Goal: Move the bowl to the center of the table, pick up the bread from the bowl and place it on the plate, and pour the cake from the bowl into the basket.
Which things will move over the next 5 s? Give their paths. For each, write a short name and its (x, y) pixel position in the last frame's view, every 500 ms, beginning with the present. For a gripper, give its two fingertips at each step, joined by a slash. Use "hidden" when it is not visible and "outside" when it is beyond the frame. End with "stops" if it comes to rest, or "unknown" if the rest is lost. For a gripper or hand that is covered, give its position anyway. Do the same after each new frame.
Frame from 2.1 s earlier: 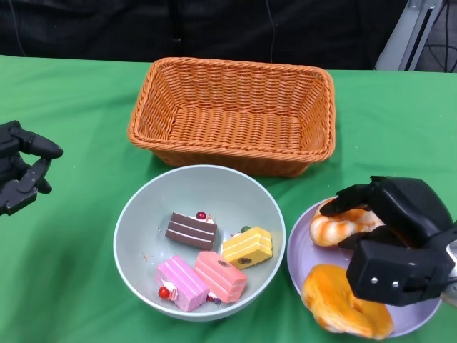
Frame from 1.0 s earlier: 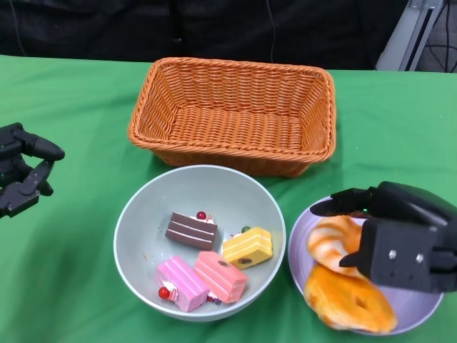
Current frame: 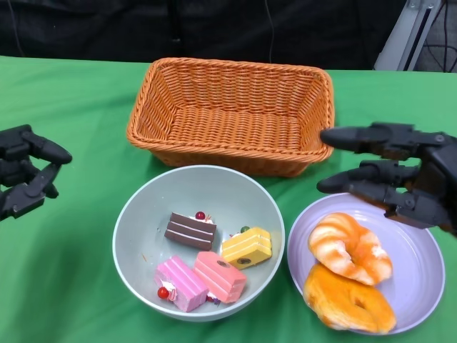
left gripper: (58, 166)/(70, 159) (104, 212)/(124, 162) (103, 281)/(156, 203) (98, 294)/(150, 255) (120, 297)/(158, 281) (127, 298)/(161, 285) (125, 299)/(162, 286) (124, 300)/(169, 280) (123, 304)/(169, 283) (127, 307)/(173, 284) (135, 309)/(180, 285)
right gripper: (318, 186)/(321, 136) (363, 218)/(368, 168) (377, 221)/(385, 171) (380, 220)/(391, 169) (379, 219)/(392, 168) (382, 220)/(396, 168) (383, 221)/(397, 168) (383, 219)/(399, 167) stops

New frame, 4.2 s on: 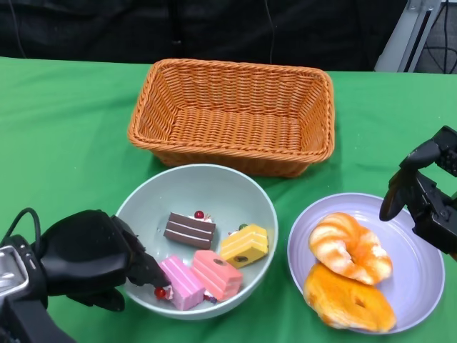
pale blue bowl: (194, 242) (196, 242) (197, 243) (199, 242) (196, 240) (197, 240) (195, 238) (191, 230) (189, 222) (187, 223) (187, 228)
chocolate cake slice: (190, 229) (190, 230) (191, 230) (189, 229) (188, 229) (186, 229) (184, 228) (177, 224) (171, 220) (167, 222) (168, 228)
yellow cake slice: (244, 246) (245, 247) (246, 247) (245, 244) (244, 242) (243, 240) (242, 238) (237, 219) (228, 198) (224, 197) (226, 203)
salmon cake slice: (216, 275) (217, 276) (218, 277) (220, 275) (218, 274) (219, 273) (217, 271) (220, 254) (220, 234) (217, 233) (217, 241)
pink cake slice with cherry: (179, 283) (181, 284) (183, 286) (183, 285) (179, 285) (177, 286) (180, 283) (188, 267) (194, 251) (192, 253) (191, 261)
left gripper: (122, 306)/(169, 284) (131, 308)/(176, 284) (139, 309)/(184, 285) (144, 309)/(183, 287) (146, 309)/(176, 287) (148, 311)/(173, 289) (150, 311)/(168, 295) (148, 311)/(185, 288) (151, 313)/(196, 270) (150, 306)/(180, 276) (150, 301)/(165, 285)

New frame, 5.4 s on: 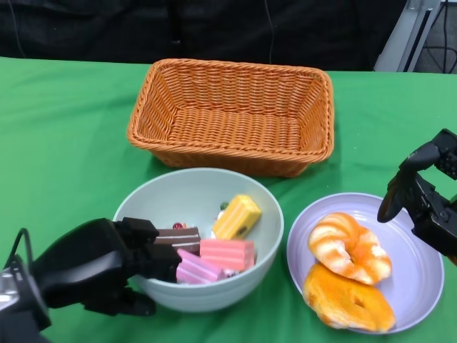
pale blue bowl: (198, 239) (198, 234) (218, 168) (265, 100) (284, 50) (298, 24) (295, 20) (291, 17) (293, 13) (297, 10) (300, 7)
chocolate cake slice: (176, 241) (176, 237) (201, 182) hidden hidden hidden hidden (250, 131) stops
yellow cake slice: (236, 218) (244, 212) (260, 144) (290, 77) (287, 41) hidden hidden hidden hidden hidden (201, 123)
salmon cake slice: (227, 256) (230, 251) (251, 181) hidden hidden hidden hidden (244, 101) stops
pink cake slice with cherry: (196, 270) (190, 265) (213, 200) hidden hidden hidden hidden (284, 121) stops
left gripper: (154, 308)/(172, 282) (141, 306)/(154, 275) (180, 243)/(182, 200) (232, 168)/(228, 113) (272, 110)/(257, 45) (292, 60)/(252, 8) (277, 33)/(239, 3) (260, 7)/(225, 1) (261, 8)/(220, 0) (267, 19)/(219, 0) (274, 31)/(218, 0)
right gripper: (381, 221)/(400, 169) (380, 223)/(399, 171) (365, 236)/(377, 182) (352, 252)/(357, 199) (351, 260)/(354, 209) (351, 262)/(353, 212) (352, 265)/(355, 215) (353, 267)/(356, 217) stops

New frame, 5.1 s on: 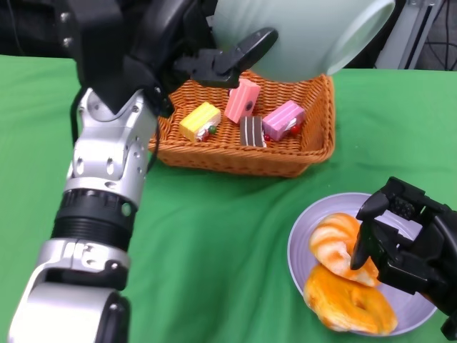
pale blue bowl: (301, 6) (260, 71) (220, 136) (188, 174) (183, 216) (189, 255) (191, 256) (191, 248) (189, 242) (199, 242) (196, 243)
left gripper: (276, 34)/(218, 0) (224, 123)/(197, 94) (172, 212)/(176, 188) (140, 258)/(149, 233) (133, 293)/(144, 270) (129, 322)/(147, 304) (136, 325)/(153, 312) (146, 322)/(160, 314) (146, 314)/(163, 309) (156, 317)/(212, 236) (113, 268)/(195, 191)
right gripper: (353, 268)/(357, 218) (357, 262)/(363, 211) (361, 256)/(369, 205) (378, 241)/(389, 191) (383, 233)/(396, 183) (385, 231)/(398, 179) (386, 230)/(398, 178) (386, 230)/(398, 178) (382, 230)/(395, 179) stops

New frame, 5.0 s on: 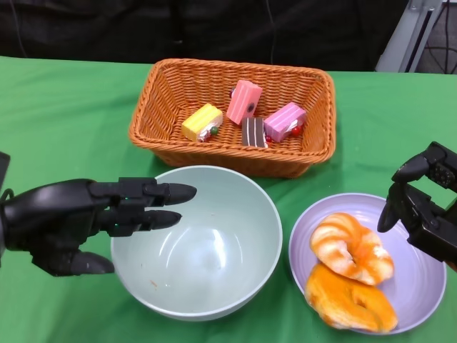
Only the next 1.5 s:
left gripper: (113, 268)/(195, 191) (176, 156)/(160, 111) (144, 172)/(140, 148) (113, 187)/(119, 184)
right gripper: (380, 231)/(393, 179) (384, 227)/(398, 177) (397, 208)/(409, 159) (410, 188)/(421, 142)

